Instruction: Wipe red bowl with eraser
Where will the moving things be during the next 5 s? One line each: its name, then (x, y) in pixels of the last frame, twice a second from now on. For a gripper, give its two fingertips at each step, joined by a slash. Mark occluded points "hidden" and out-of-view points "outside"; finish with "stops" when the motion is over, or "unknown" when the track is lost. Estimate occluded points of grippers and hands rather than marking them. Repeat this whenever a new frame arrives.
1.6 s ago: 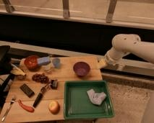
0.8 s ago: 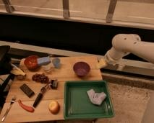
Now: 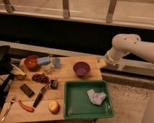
robot's right gripper: (98, 68)/(113, 64) (98, 68)/(113, 64) (92, 66)/(106, 59) (75, 64)/(88, 55) (56, 72)/(67, 60) (45, 80)/(54, 66) (45, 80)/(54, 66) (36, 76)/(46, 62) (19, 76)/(29, 63) (5, 88)/(15, 72) (5, 89)/(14, 72)

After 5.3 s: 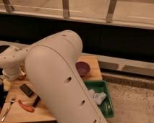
robot's right gripper: (8, 89)/(20, 74) (13, 94)/(28, 82) (13, 94)/(29, 82) (16, 90)/(31, 80) (17, 89)/(32, 79) (15, 91)/(29, 81) (14, 95)/(28, 84) (15, 93)/(29, 83) (14, 92)/(28, 82) (15, 92)/(29, 82) (16, 93)/(30, 83)

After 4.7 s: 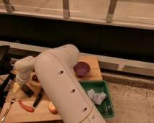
black rectangular eraser: (27, 90) (27, 91) (27, 92) (26, 92) (26, 91) (21, 85) (19, 82) (21, 77) (27, 65) (30, 56) (32, 57)
robot's right gripper: (15, 92)/(29, 82) (16, 93)/(30, 83) (20, 91)/(27, 86) (24, 89)/(24, 89) (24, 90)/(24, 89) (18, 82)/(19, 82) (15, 78)/(15, 78) (16, 75)/(17, 74) (23, 60)/(24, 60) (28, 51)/(28, 50) (29, 52)/(29, 51)

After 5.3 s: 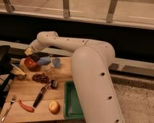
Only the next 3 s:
black rectangular eraser: (33, 56) (30, 55) (31, 56) (28, 56) (27, 56) (28, 58) (30, 59)
robot's right gripper: (31, 52)/(32, 51) (28, 49)/(28, 48) (28, 51)/(29, 50) (25, 51)/(26, 50) (24, 51)/(25, 51) (26, 52)/(26, 52) (27, 53)/(28, 52)

